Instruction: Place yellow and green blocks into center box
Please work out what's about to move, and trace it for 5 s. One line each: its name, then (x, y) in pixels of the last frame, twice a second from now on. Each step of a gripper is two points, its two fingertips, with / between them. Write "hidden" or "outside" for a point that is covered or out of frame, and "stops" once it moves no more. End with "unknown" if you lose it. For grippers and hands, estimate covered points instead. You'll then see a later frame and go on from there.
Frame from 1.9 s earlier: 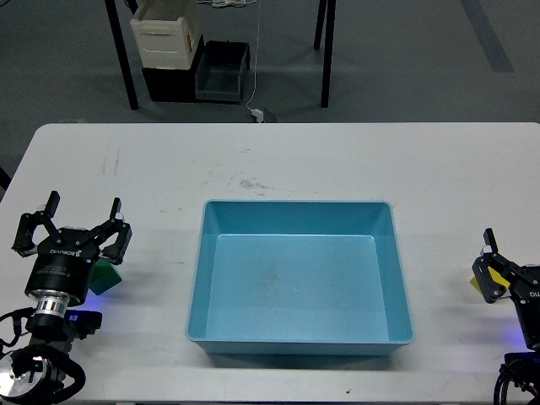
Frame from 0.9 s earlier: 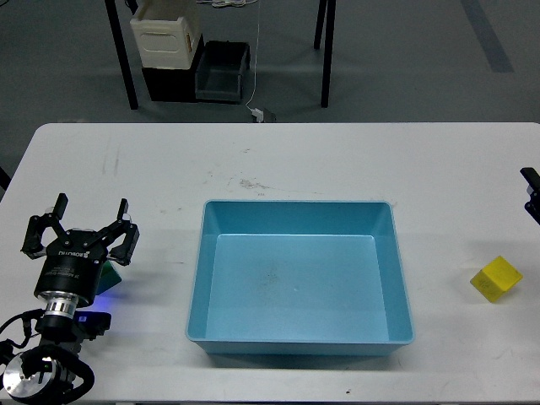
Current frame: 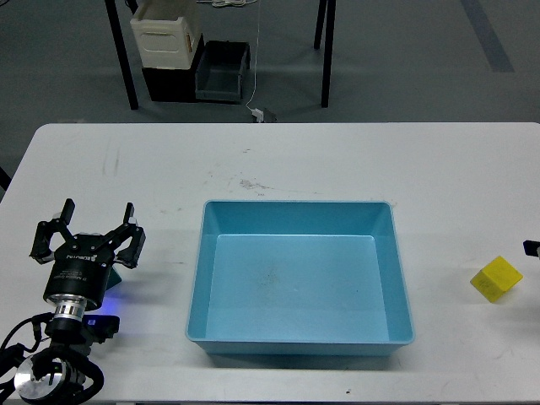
yellow block: (496, 279) (496, 279) (496, 279) (496, 279) (495, 280) (493, 280) (492, 191) (451, 139) (349, 190) (338, 223) (329, 256)
left gripper: (70, 201)/(130, 204) (72, 203)/(132, 206) (74, 205)/(133, 207) (74, 206)/(133, 209) (74, 208)/(133, 211) (73, 211)/(133, 212) (72, 210)/(131, 211) (71, 210)/(130, 210) (66, 208)/(126, 208) (51, 197)/(112, 196) (35, 186)/(98, 184)
right gripper: (525, 247)/(538, 224) (517, 277)/(538, 247) (486, 277)/(516, 245) (477, 285)/(508, 253) (476, 289)/(506, 260) (474, 291)/(505, 266) (470, 203)/(506, 177) (430, 155)/(465, 123) (336, 209)/(360, 169) (318, 229)/(339, 187) (301, 247)/(318, 205)

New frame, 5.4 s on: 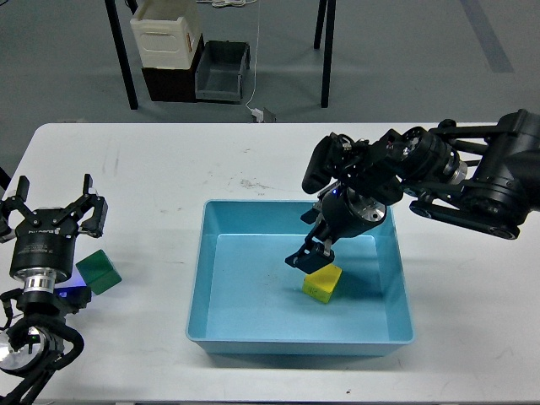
green block: (99, 272) (99, 272) (99, 272) (99, 272) (99, 272) (99, 272) (99, 272) (102, 274) (120, 196) (190, 155) (264, 238)
left gripper: (24, 178)/(88, 175) (28, 133)/(77, 143) (57, 105)/(79, 123) (87, 78)/(81, 104) (117, 195)/(103, 180) (106, 278)/(82, 239) (109, 284)/(87, 250) (115, 284)/(95, 257) (133, 204)/(110, 178) (202, 164)/(180, 135) (270, 254)/(266, 219)
right gripper: (288, 261)/(303, 218) (304, 177)/(324, 134) (355, 116)/(374, 71) (406, 55)/(423, 7) (483, 123)/(506, 91) (524, 177)/(538, 164) (527, 179)/(538, 167) (530, 179)/(538, 167) (531, 179)/(538, 168) (530, 181)/(538, 169) (531, 186)/(538, 174)

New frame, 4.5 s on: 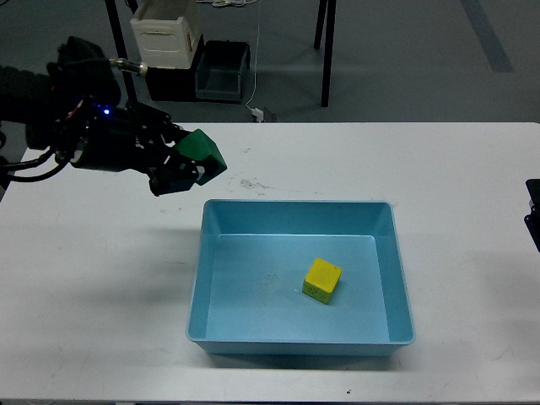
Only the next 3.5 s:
green block: (200, 157) (270, 245) (257, 272) (258, 279) stops
left gripper: (212, 166)/(191, 137) (275, 262)/(273, 227) (257, 289)/(259, 254) (299, 272)/(287, 229) (287, 135)/(280, 141) (179, 45)/(211, 90) (71, 93)/(135, 120) (70, 161)/(132, 173)
right gripper: (530, 181)/(538, 170) (532, 186)/(538, 175) (532, 182)/(538, 170) (530, 180)/(538, 168) (502, 144)/(534, 112) (470, 132)/(529, 92) (478, 173)/(537, 155) (491, 209)/(538, 203)

